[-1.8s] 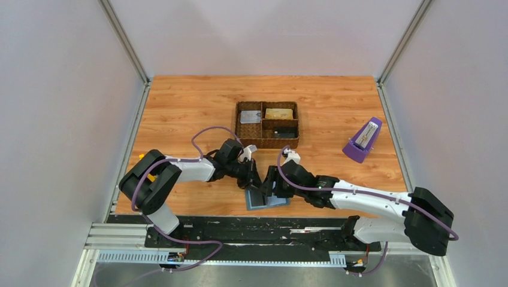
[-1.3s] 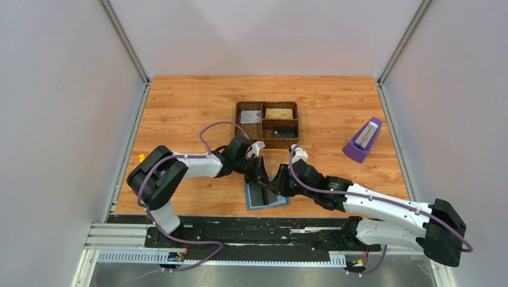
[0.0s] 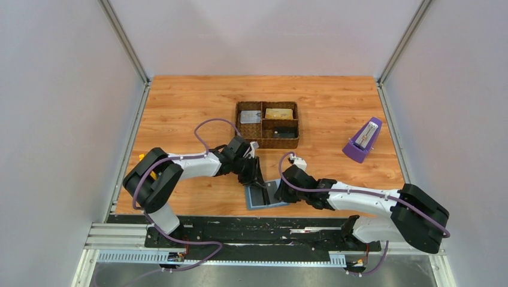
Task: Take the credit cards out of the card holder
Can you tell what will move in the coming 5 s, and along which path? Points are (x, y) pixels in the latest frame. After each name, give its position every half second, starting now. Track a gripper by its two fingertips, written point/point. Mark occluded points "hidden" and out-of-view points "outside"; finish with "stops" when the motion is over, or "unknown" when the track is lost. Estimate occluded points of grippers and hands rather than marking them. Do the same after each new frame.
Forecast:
black credit card: (271, 192) (271, 192) (271, 192) (267, 190) (262, 187) (259, 182) (258, 176) (257, 174) (260, 174) (261, 178) (261, 180)
robot's left gripper: (262, 187)/(265, 186) (265, 186)/(268, 185) (265, 187)/(268, 186) (265, 186)/(265, 186) (258, 183)/(258, 183) (253, 175)/(253, 175) (253, 172)/(253, 172) (253, 172)/(253, 172) (249, 174)/(254, 172) (250, 170)/(256, 169) (256, 175)/(257, 175)
robot's right gripper: (275, 195)/(278, 195) (275, 195)/(277, 195) (275, 195)/(277, 195) (276, 195)/(278, 195) (276, 194)/(279, 195) (264, 187)/(278, 187) (254, 183)/(270, 183) (253, 185)/(264, 185) (259, 185)/(269, 181) (261, 194)/(269, 185) (262, 195)/(269, 186)

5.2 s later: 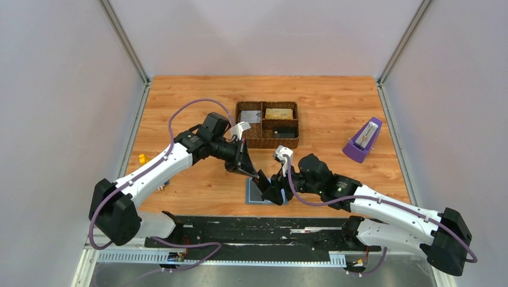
black credit card: (261, 180) (267, 169) (275, 134) (280, 129) (288, 124) (288, 127) (287, 129) (287, 130) (285, 131) stops
robot's left gripper: (257, 175)/(257, 175) (261, 162)/(261, 162) (268, 129)/(268, 129) (276, 124)/(276, 124) (281, 120)/(281, 120) (279, 126)/(279, 126) (279, 127)/(279, 127) (279, 128)/(280, 127) (277, 129)/(282, 127) (275, 131)/(281, 128) (260, 131)/(266, 130)
robot's right gripper: (262, 196)/(269, 186) (265, 196)/(280, 181) (283, 178)/(301, 165) (292, 174)/(311, 164) (292, 173)/(312, 164) (293, 173)/(313, 164) (293, 173)/(314, 164) (293, 172)/(314, 164) (294, 171)/(315, 163) (289, 170)/(312, 167) (278, 179)/(293, 179)

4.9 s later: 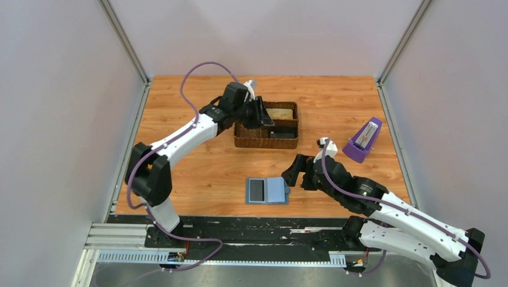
dark grey credit card: (256, 191) (256, 191) (257, 191) (258, 190) (259, 190) (259, 190) (260, 190) (264, 190) (268, 189) (275, 182) (278, 168)
robot's left gripper: (267, 125)/(273, 123) (246, 171)/(250, 170) (251, 184)/(251, 183) (252, 189)/(252, 189) (252, 189)/(252, 189) (251, 189)/(251, 189) (251, 189)/(251, 189) (251, 189)/(251, 189) (250, 189)/(250, 189) (249, 187)/(252, 186) (254, 171)/(260, 168)
robot's right gripper: (283, 174)/(303, 176) (270, 185)/(275, 185) (262, 189)/(266, 189) (262, 190)/(267, 190) (265, 190)/(269, 190) (265, 191)/(268, 191) (263, 191)/(265, 191) (267, 190)/(268, 190) (272, 190)/(272, 190) (280, 184)/(281, 184) (281, 173)/(282, 172)

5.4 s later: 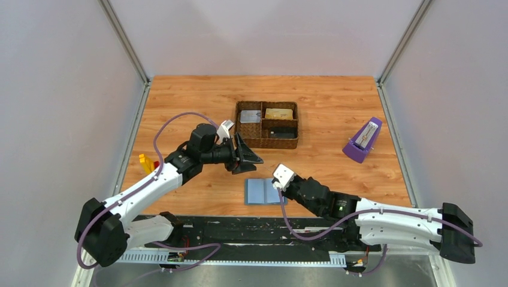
dark grey credit card: hidden (268, 170) (271, 167) (271, 156) (272, 144) (273, 131) (278, 129) (282, 128) stops
robot's left gripper: (256, 167)/(263, 161) (259, 169)/(265, 162) (264, 165)/(264, 165) (264, 166)/(264, 166) (259, 158)/(259, 158) (265, 129)/(265, 129) (271, 129)/(271, 129) (276, 125)/(276, 125) (277, 129)/(277, 129) stops
robot's right gripper: (277, 175)/(277, 175) (273, 176)/(274, 175) (271, 179)/(274, 175) (272, 186)/(287, 170) (265, 183)/(287, 168) (269, 173)/(291, 162) (275, 170)/(298, 161) (273, 171)/(297, 163) stops

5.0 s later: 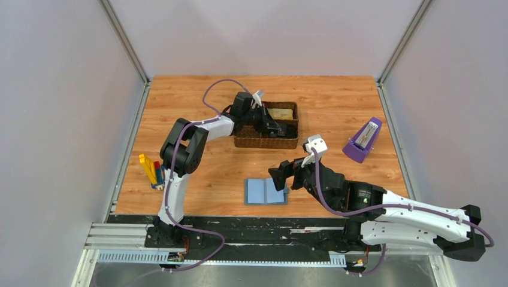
robot's left gripper: (280, 128)/(280, 128) (281, 127)/(282, 127) (280, 128)/(283, 127) (279, 128)/(283, 126) (278, 128)/(282, 127) (277, 129)/(282, 127) (275, 129)/(281, 127) (273, 129)/(279, 127) (274, 125)/(280, 123) (268, 117)/(274, 116) (239, 135)/(252, 136)
robot's right gripper: (270, 169)/(294, 160) (274, 167)/(298, 158) (275, 167)/(299, 158) (275, 167)/(299, 158) (275, 167)/(299, 158) (275, 167)/(299, 158) (275, 167)/(299, 158) (275, 167)/(299, 158) (273, 168)/(297, 158) (272, 170)/(296, 164) (275, 176)/(299, 175)

